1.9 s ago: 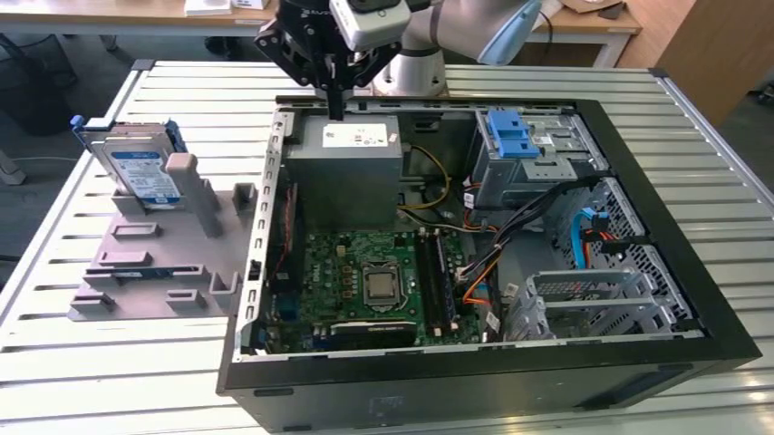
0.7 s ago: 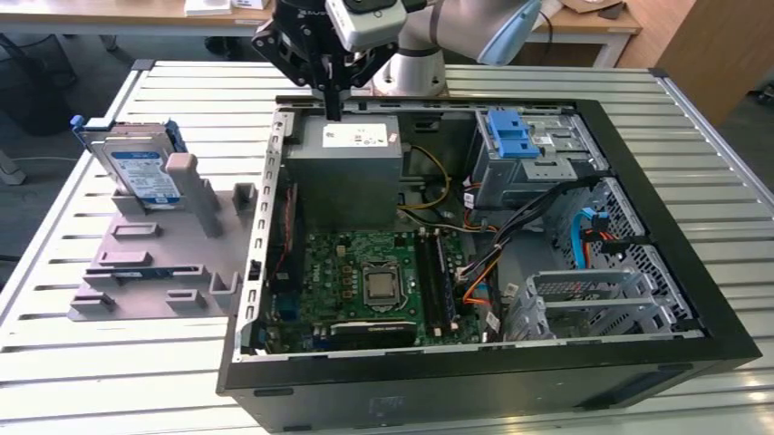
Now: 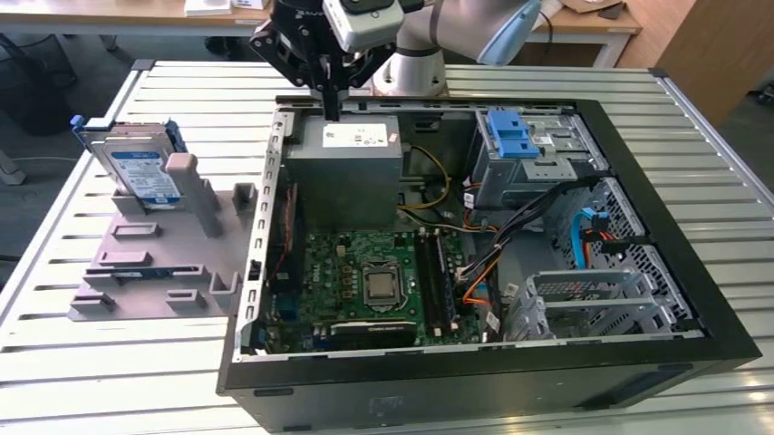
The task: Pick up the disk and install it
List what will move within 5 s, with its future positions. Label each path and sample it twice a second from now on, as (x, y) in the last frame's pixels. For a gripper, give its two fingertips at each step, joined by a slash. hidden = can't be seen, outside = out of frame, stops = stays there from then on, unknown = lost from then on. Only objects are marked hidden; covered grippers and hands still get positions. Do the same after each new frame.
gripper: (336, 117)/(335, 117) (334, 117)/(333, 117) (331, 117)/(331, 117) (330, 118)/(329, 118) (328, 118)/(327, 118) (326, 118)/(326, 118) (323, 118)/(323, 118) (319, 119)/(319, 119) (316, 119)/(315, 119) stops

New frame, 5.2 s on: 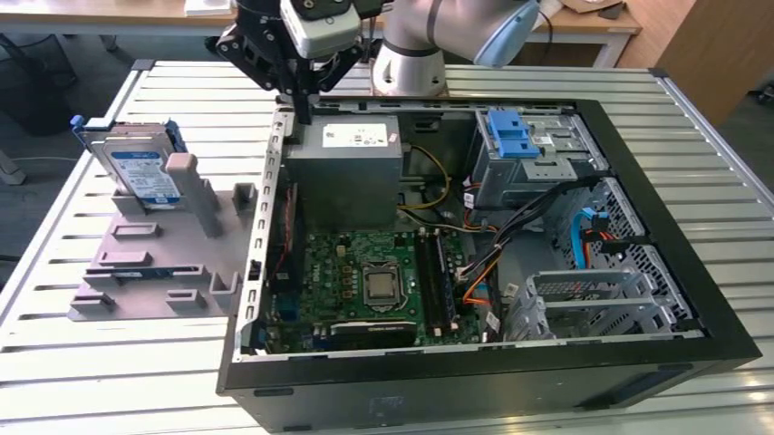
gripper: (309, 120)/(308, 120) (306, 121)/(305, 121) (304, 121)/(303, 121) (302, 121)/(301, 121) (300, 122)/(299, 122) (298, 122)/(298, 122) (296, 123)/(296, 123) (295, 123)/(295, 123) stops

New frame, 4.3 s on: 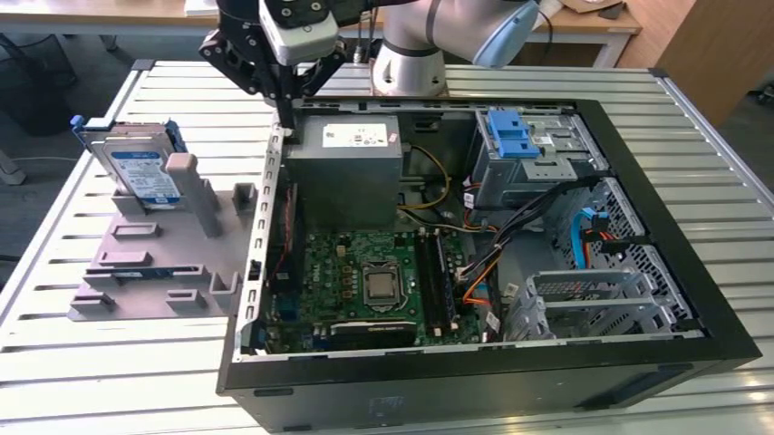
gripper: (293, 124)/(292, 124) (291, 125)/(290, 125) (289, 126)/(289, 126) (287, 126)/(287, 126) (286, 127)/(285, 127) (285, 127)/(284, 127) (283, 128)/(283, 128) (282, 128)/(281, 128) (279, 129)/(279, 129) (274, 129)/(273, 129) (267, 126)/(266, 126)

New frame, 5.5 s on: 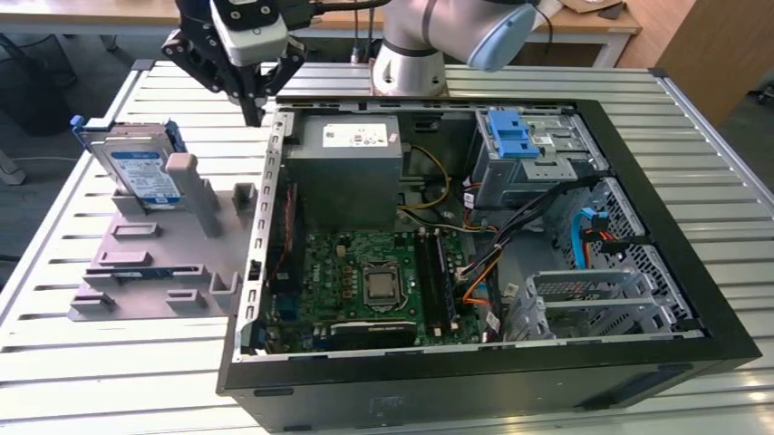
gripper: (259, 123)/(258, 123) (251, 121)/(250, 120) (244, 120)/(244, 120) (237, 120)/(237, 120) (231, 120)/(231, 120) (225, 120)/(224, 120) (218, 120)/(218, 120) (211, 121)/(211, 121) (205, 121)/(205, 121) (199, 121)/(198, 121) (192, 121)/(192, 121)

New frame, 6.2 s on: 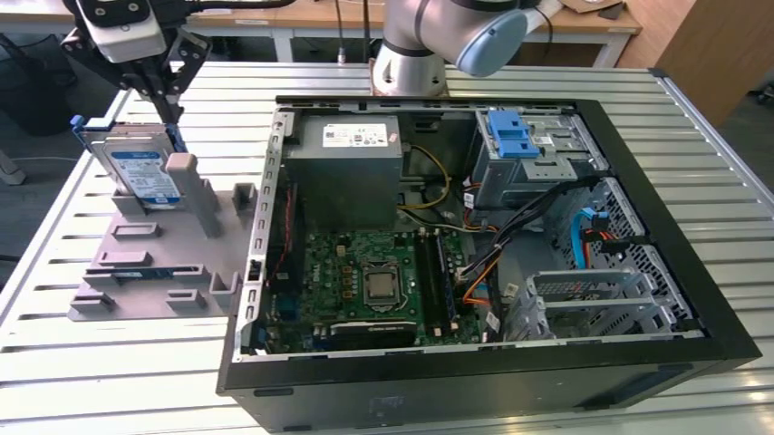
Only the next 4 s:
gripper: (176, 119)/(175, 119) (172, 116)/(172, 116) (168, 113)/(167, 113) (161, 112)/(160, 112) (152, 111)/(151, 111) (144, 110)/(143, 110) (136, 109)/(135, 109) (128, 109)/(127, 109) (120, 108)/(119, 108)

